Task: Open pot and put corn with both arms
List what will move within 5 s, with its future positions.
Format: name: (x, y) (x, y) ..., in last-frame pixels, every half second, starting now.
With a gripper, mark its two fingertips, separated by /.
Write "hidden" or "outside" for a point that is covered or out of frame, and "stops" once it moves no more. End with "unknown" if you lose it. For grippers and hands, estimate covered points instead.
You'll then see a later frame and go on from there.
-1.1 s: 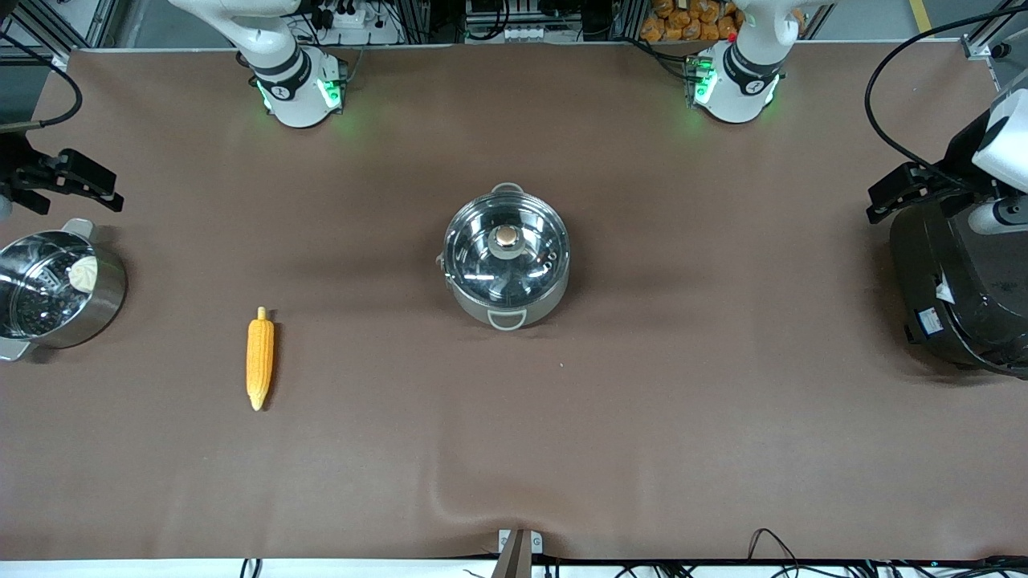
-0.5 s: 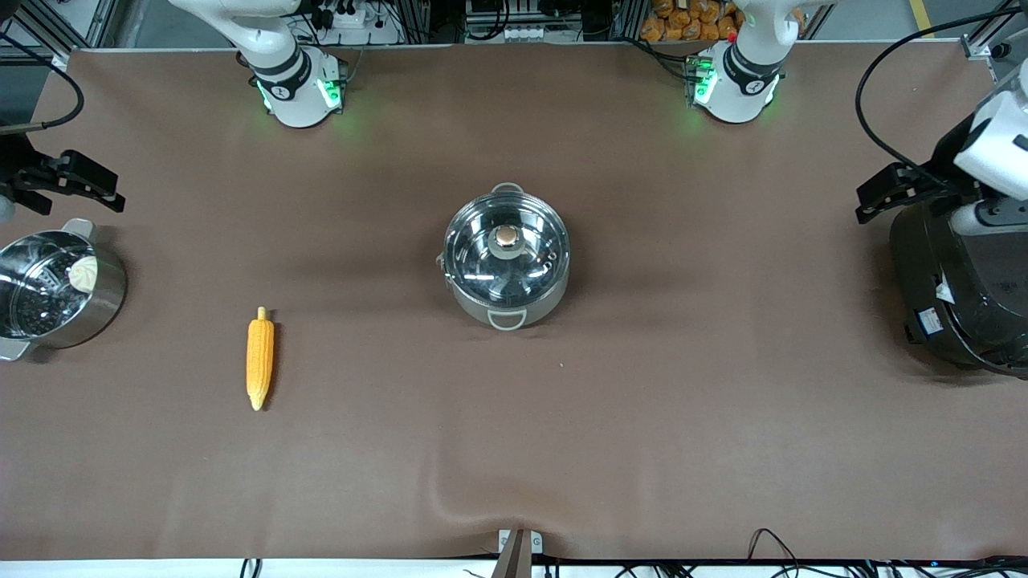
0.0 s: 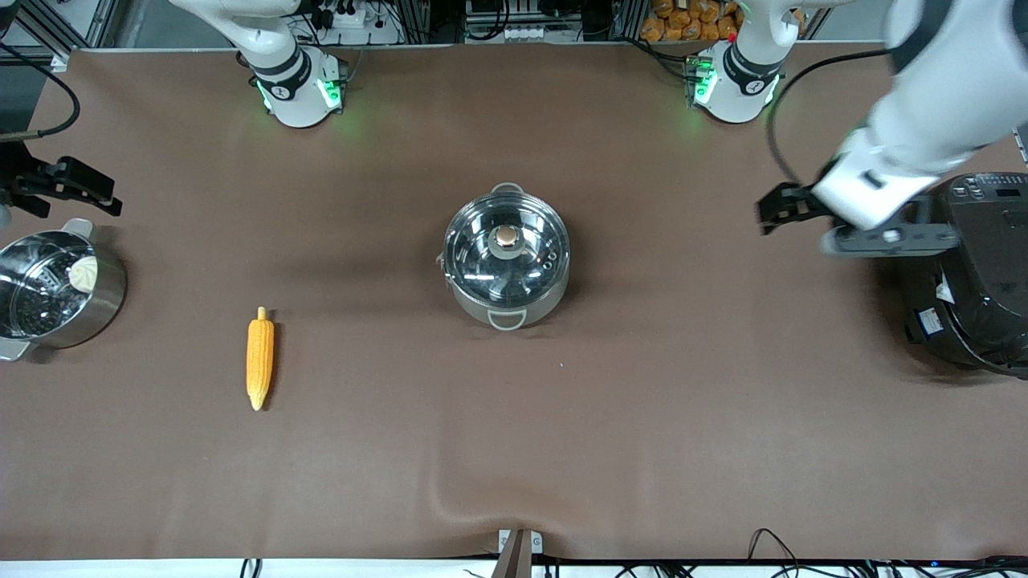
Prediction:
glass pot lid: (506, 247) (506, 247) (506, 247) (506, 247) (506, 247) (506, 247) (506, 247) (525, 254) (615, 275) (702, 294) (731, 304)
yellow corn cob: (260, 358) (260, 358) (260, 358) (260, 358) (260, 358) (260, 358) (260, 358) (256, 356) (260, 349) (318, 328) (411, 296)
robot's left gripper: (761, 230)/(825, 229) (608, 228)/(665, 219) (492, 234)/(541, 222) (485, 235)/(529, 224) (487, 240)/(524, 230) (488, 244)/(520, 236) (491, 246)/(520, 238) (493, 247)/(518, 240) (599, 265)/(627, 253) (744, 309)/(770, 297) (756, 313)/(777, 303)
robot's right gripper: (52, 213)/(118, 211) (99, 258)/(157, 255) (161, 298)/(210, 295) (206, 345)/(253, 336) (208, 359)/(251, 343) (229, 361)/(271, 349) (238, 361)/(277, 350) (249, 358)/(269, 352) (246, 351)/(263, 345) (297, 338)/(314, 330) (406, 299)/(421, 287)

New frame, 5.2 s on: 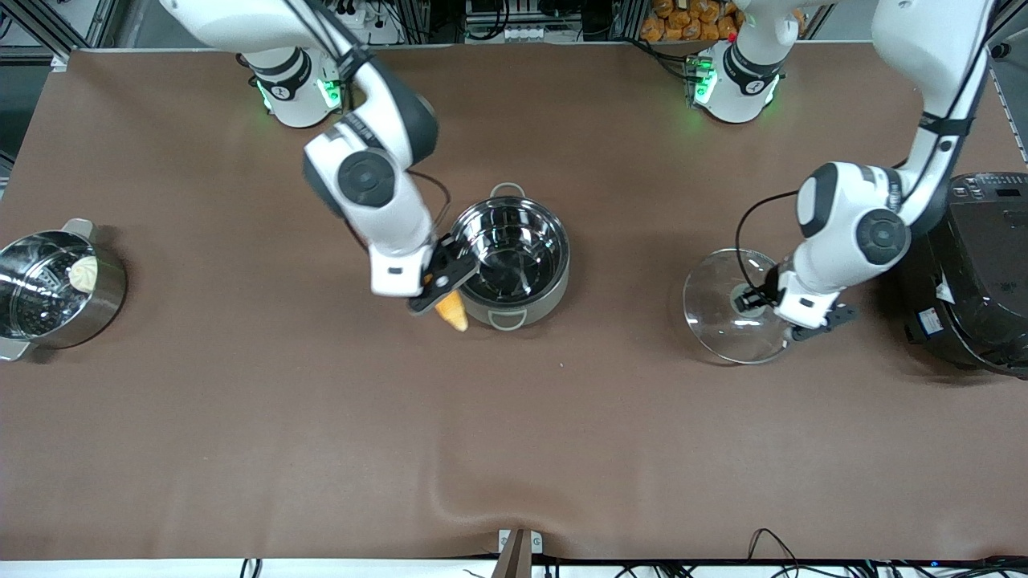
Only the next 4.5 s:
glass pot lid: (740, 307) (723, 292) stops
yellow corn cob: (440, 286) (480, 267) (497, 266) (501, 261) stops
robot's left gripper: (742, 308)/(762, 300) (721, 293)/(741, 286) (717, 298)/(749, 287) (769, 322)/(815, 306) (834, 272)/(895, 259) (863, 239)/(932, 230) (860, 226)/(927, 221) (873, 221)/(942, 218) (876, 219)/(945, 218) (880, 218)/(951, 217)
robot's right gripper: (426, 290)/(441, 278) (464, 273)/(478, 262) (480, 273)/(493, 263) (489, 264)/(502, 254) (475, 265)/(512, 245) (432, 268)/(479, 252) (294, 309)/(349, 306) (145, 309)/(200, 295) (48, 246)/(116, 235) (58, 224)/(128, 221)

